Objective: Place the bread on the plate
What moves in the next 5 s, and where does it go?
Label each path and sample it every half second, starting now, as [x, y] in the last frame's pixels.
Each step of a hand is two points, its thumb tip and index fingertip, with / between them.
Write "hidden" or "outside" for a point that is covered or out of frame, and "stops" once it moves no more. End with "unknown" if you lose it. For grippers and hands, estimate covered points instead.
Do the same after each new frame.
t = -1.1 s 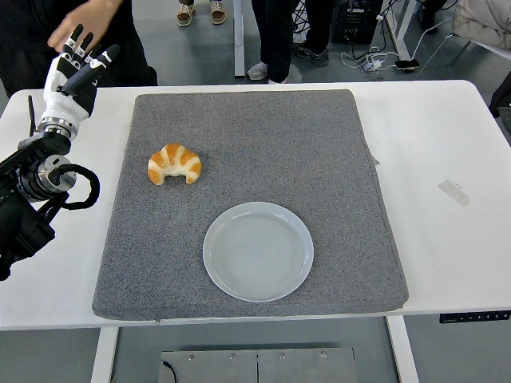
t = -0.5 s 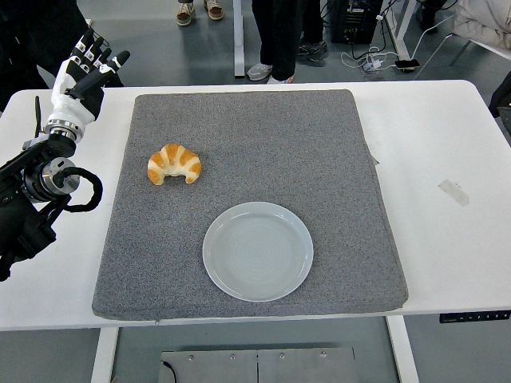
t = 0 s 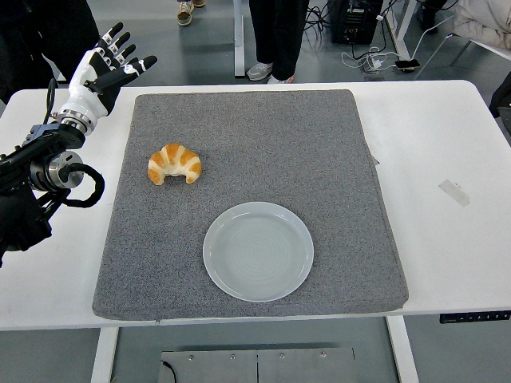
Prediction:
croissant: [174, 164] [174, 164] [174, 164] [174, 164] [174, 164] [174, 164] [174, 164] [174, 164] [176, 163] [179, 146] [190, 108]
white and black robot hand: [155, 58]/[121, 24] [170, 76]/[144, 28] [171, 112]/[167, 48] [168, 151]/[184, 82] [167, 172]/[189, 106] [163, 181]/[188, 119] [171, 185]/[195, 128] [180, 182]/[201, 141] [186, 177]/[202, 155] [189, 158]/[205, 139] [197, 124]/[218, 104]

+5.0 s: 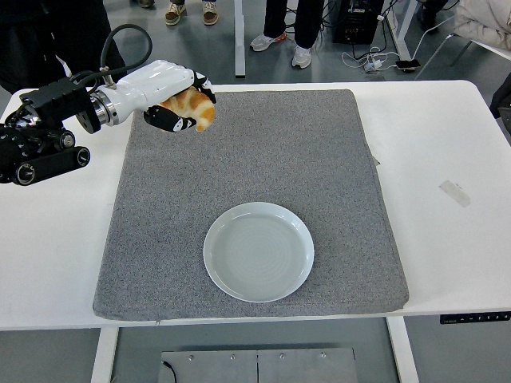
croissant: [188, 106] [232, 144] [268, 187] [264, 223] [264, 244] stops
white and black robot hand: [196, 122]/[216, 102] [238, 158]/[265, 143] [273, 201]/[302, 190] [267, 234]/[296, 225] [265, 255]/[294, 248] [262, 260]/[291, 253] [263, 263]/[292, 255] [250, 263]/[300, 241] [259, 163]/[297, 112] [224, 93]/[221, 25] [188, 60]/[151, 6]

